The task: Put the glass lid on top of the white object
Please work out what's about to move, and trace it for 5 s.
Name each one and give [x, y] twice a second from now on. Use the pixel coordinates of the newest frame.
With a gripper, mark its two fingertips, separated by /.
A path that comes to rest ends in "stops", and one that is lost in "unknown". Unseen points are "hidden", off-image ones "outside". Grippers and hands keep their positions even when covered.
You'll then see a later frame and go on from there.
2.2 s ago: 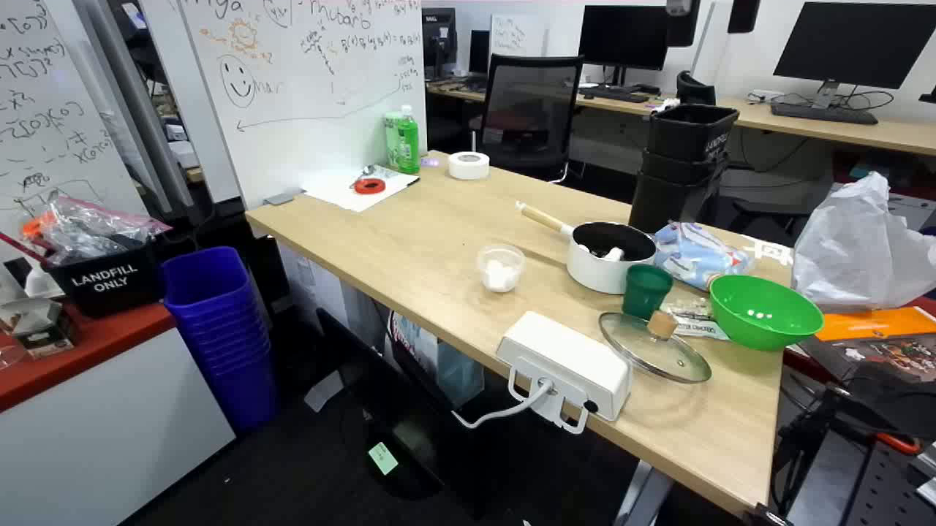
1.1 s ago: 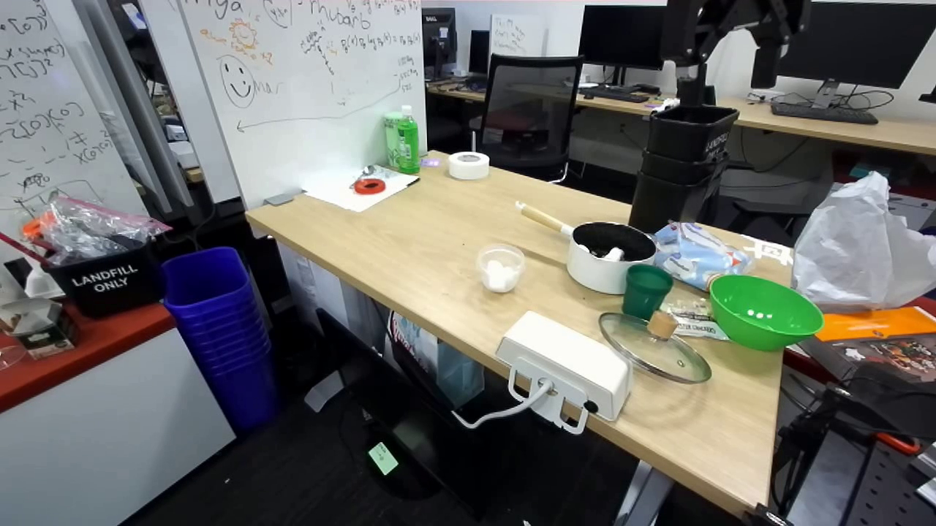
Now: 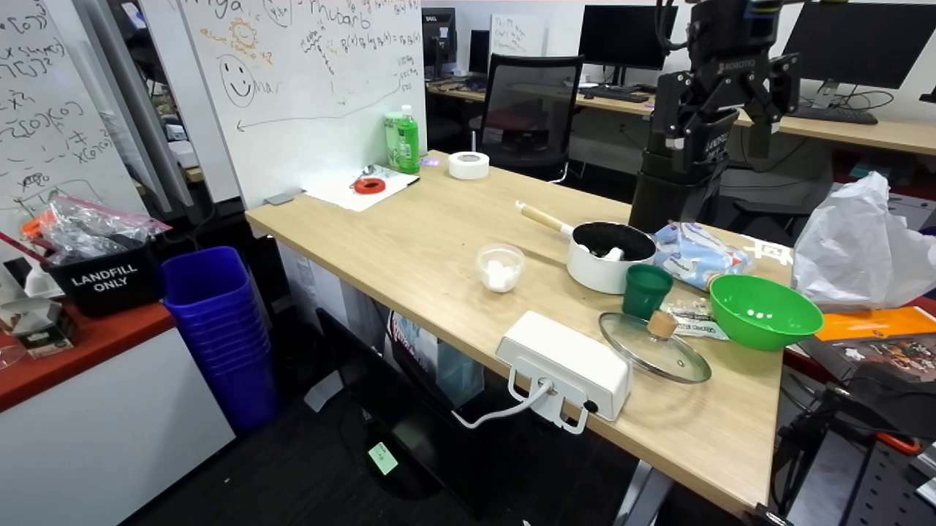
gripper: [752, 157]/[684, 170] [742, 184]/[674, 195] [699, 243]/[633, 242] [698, 240]/[632, 239] [700, 261]/[634, 257] [704, 307]/[641, 287] [703, 307]/[641, 286] [707, 322]/[645, 297] [697, 332]/[638, 305] [683, 338]/[636, 316] [666, 335]/[642, 324]

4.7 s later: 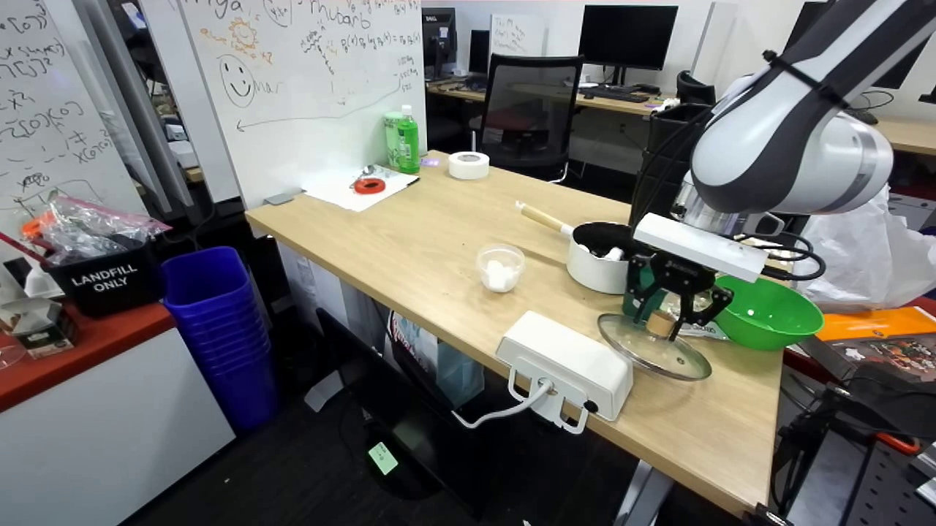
glass lid with wooden knob: [655, 346] [657, 344] [658, 342] [654, 342] [628, 347] [603, 351] [581, 348] [568, 345] [567, 344] [572, 345] [576, 346]
gripper: [672, 337]/[639, 321] [669, 337]/[644, 326] [691, 340]/[663, 333] [665, 322]/[636, 318] [639, 316]/[610, 312] [613, 338]/[585, 335] [586, 330]/[559, 327] [579, 329]/[553, 325] [579, 328]/[553, 325] [580, 329]/[552, 325] [601, 334]/[542, 326]

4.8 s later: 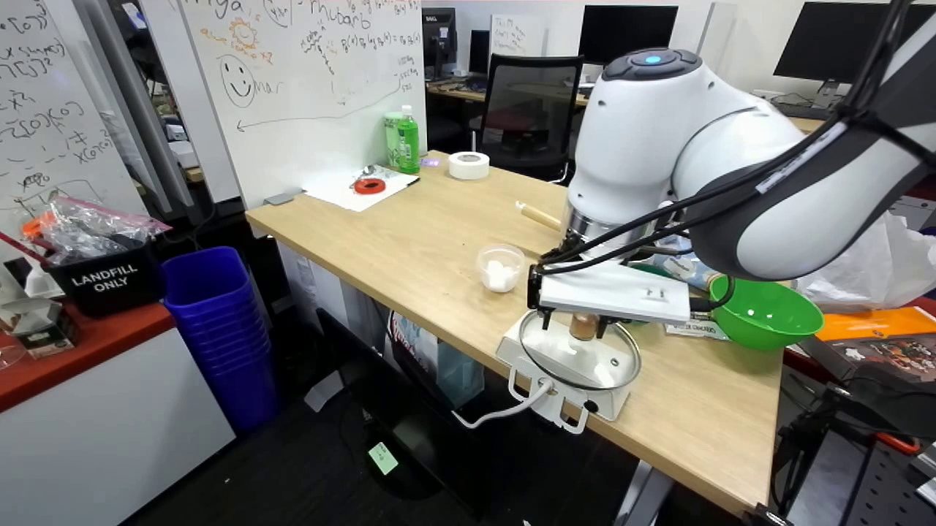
gripper: [593, 333]/[545, 326] [600, 334]/[541, 326] [574, 333]/[545, 329] [572, 334]/[544, 331] [590, 338]/[531, 331] [591, 340]/[528, 333] [613, 325]/[545, 317] [626, 286]/[556, 273] [633, 285]/[563, 271] stops

